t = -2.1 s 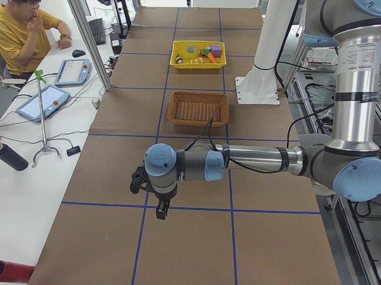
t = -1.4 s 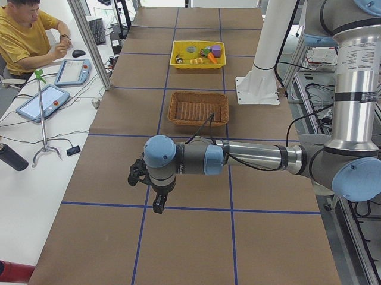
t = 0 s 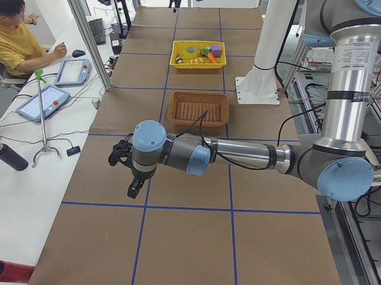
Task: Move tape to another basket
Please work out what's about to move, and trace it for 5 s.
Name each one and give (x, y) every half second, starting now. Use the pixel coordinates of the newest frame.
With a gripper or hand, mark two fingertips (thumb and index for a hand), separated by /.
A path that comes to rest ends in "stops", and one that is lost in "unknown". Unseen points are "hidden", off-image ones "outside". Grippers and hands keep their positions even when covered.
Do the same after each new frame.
yellow tape roll: (191, 52) (191, 52) (191, 52) (191, 52) (191, 52) (188, 48) (182, 42) (173, 38) (170, 47) (168, 53) (170, 58)
hand on the left: (63, 42)/(65, 46) (65, 44)/(68, 46) (67, 45)/(72, 47) (69, 46)/(74, 48) (70, 47)/(74, 50) (46, 29)/(51, 30) (23, 14)/(27, 13) (12, 12)/(9, 8) stops
hand on the right: (35, 20)/(41, 15) (35, 32)/(38, 30) (36, 44)/(35, 45) (38, 51)/(34, 55) (41, 52)/(37, 56) stops
robot's left gripper: (135, 193)/(146, 173) (133, 193)/(145, 173) (133, 194)/(145, 174) (134, 194)/(145, 174) (134, 195)/(145, 174) (134, 195)/(145, 175) (133, 194)/(145, 174) (130, 177)/(142, 158) (136, 135)/(145, 117) (149, 93)/(157, 77) (166, 74)/(174, 60)
robot's right gripper: (175, 14)/(171, 10) (177, 32)/(174, 27) (186, 44)/(181, 38) (188, 48)/(183, 43) (189, 51)/(184, 47) (189, 51)/(187, 50) (181, 39)/(179, 38) (170, 34)/(169, 32) (168, 45)/(167, 44) (169, 53)/(169, 52) (169, 60)/(169, 60)

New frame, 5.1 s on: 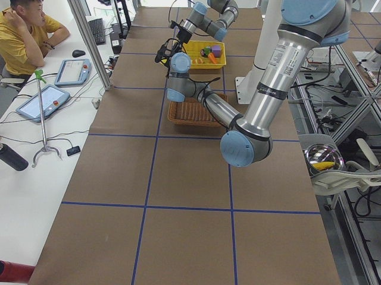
yellow tape roll: (170, 59) (172, 60) (173, 60) (174, 61) (175, 67) (176, 77) (179, 86) (183, 94) (187, 102) (186, 108) (186, 110)
hand on the left: (12, 14)/(8, 10) (12, 14)/(7, 11) (12, 14)/(7, 11) (12, 14)/(7, 11) (12, 14)/(7, 11) (12, 15)/(8, 12) (13, 15)/(8, 12) (14, 15)/(10, 11) (14, 14)/(12, 10) (14, 14)/(12, 10) (16, 13)/(16, 8)
robot's left gripper: (169, 73)/(177, 59) (172, 73)/(180, 59) (172, 72)/(180, 59) (174, 69)/(178, 59) (173, 72)/(177, 62) (177, 76)/(177, 67) (180, 91)/(179, 82) (185, 99)/(185, 91) (187, 105)/(187, 96) (185, 110)/(186, 96) (164, 108)/(166, 92)
robot's right gripper: (170, 61)/(170, 61) (172, 62)/(172, 62) (174, 63)/(173, 63) (180, 60)/(178, 60) (184, 52)/(181, 51) (167, 36)/(166, 33) (166, 16)/(164, 11) (171, 7)/(169, 3) (172, 6)/(170, 2) (172, 6)/(170, 2) (175, 4)/outside

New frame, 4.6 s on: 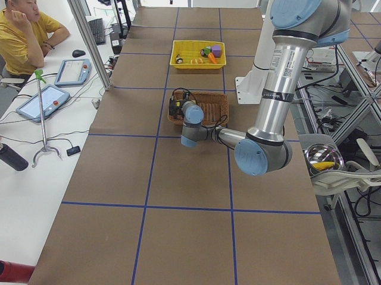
hand on the left: (14, 14)/(12, 10) (16, 13)/(17, 7) (17, 14)/(16, 9) (17, 16)/(14, 10) (15, 15)/(12, 9) (14, 14)/(12, 8) (15, 15)/(13, 9) (17, 15)/(15, 9) (18, 15)/(18, 9) (21, 15)/(22, 9) (23, 15)/(27, 9)
robot's left gripper: (183, 110)/(184, 95) (160, 109)/(163, 93) (133, 134)/(140, 117) (110, 175)/(123, 157) (118, 208)/(131, 187) (142, 227)/(150, 203) (150, 233)/(156, 209) (146, 224)/(152, 201) (146, 214)/(153, 191) (147, 211)/(154, 189) (149, 212)/(156, 190)
robot's right gripper: (172, 6)/(170, 2) (177, 3)/outside (184, 2)/outside (184, 2)/outside (184, 3)/outside (184, 3)/outside (185, 4)/outside (185, 5)/(184, 1) (185, 10)/(184, 5) stops

